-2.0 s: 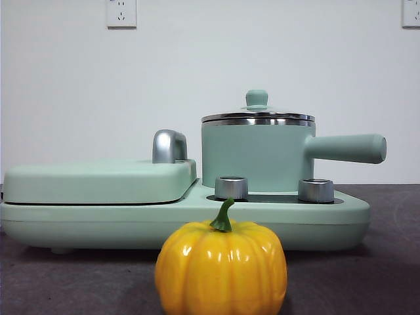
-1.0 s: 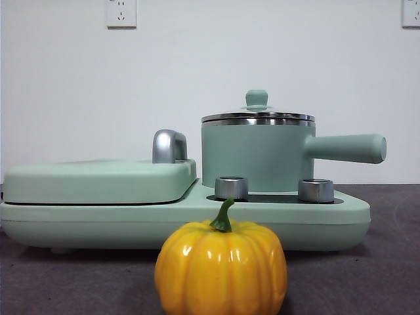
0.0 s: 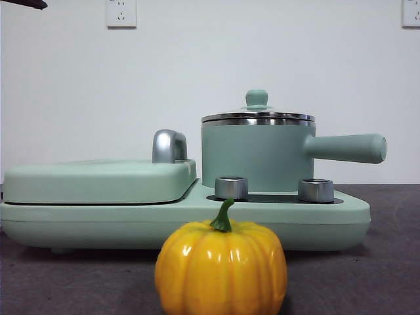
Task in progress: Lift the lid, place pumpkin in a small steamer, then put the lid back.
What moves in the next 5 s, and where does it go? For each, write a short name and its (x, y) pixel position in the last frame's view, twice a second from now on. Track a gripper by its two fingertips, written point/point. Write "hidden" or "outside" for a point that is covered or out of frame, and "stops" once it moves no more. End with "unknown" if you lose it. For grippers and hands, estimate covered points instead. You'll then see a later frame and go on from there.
glass lid with green knob: (258, 110) (258, 110) (258, 110) (258, 110) (258, 110) (258, 110) (257, 108) (209, 53) (135, 10) (104, 5) (100, 11)
left gripper: (46, 7)/(56, 0) (85, 28)/(104, 0) (159, 54)/(192, 19) (201, 80)/(238, 61) (239, 102)/(280, 89) (245, 106)/(274, 101) (245, 103)/(268, 98) (199, 42)/(220, 38) outside outside outside
right gripper: outside outside outside outside outside outside outside (387, 0)/(409, 7) (265, 29)/(327, 69) (173, 132)/(274, 163) (153, 277)/(267, 240)

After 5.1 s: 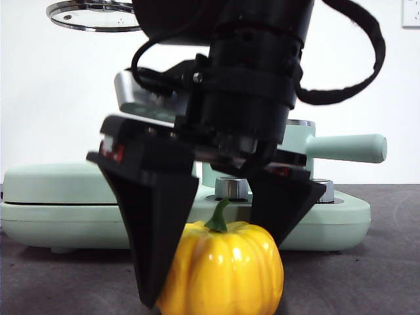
glass lid with green knob: (100, 12) (96, 13) (88, 14) (88, 14) (87, 15) (85, 15) (87, 23) (159, 36) (248, 85) (258, 108) (261, 107)
small orange pumpkin: (217, 268) (231, 206) (244, 57) (254, 102) hidden hidden hidden hidden hidden hidden hidden
left gripper: outside outside (79, 0)/(101, 1) (79, 0)/(101, 1) (78, 0)/(100, 2) (75, 1)/(98, 3) (77, 9)/(102, 11) (146, 20)/(170, 20) (235, 72)/(259, 70) (248, 102)/(270, 100) (250, 102)/(272, 99)
right gripper: (149, 306)/(266, 256) (173, 231)/(276, 191) (212, 65)/(275, 67) (228, 133)/(280, 128) (227, 160)/(281, 157) (221, 159)/(282, 156) (215, 74)/(266, 87) outside outside outside outside

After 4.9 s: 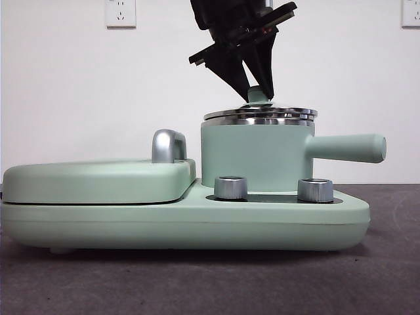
left gripper: (249, 102)/(271, 99) (253, 102)/(276, 99) (253, 103)/(275, 99) (244, 104)/(268, 100) (207, 73)/(263, 49) outside outside outside outside outside outside

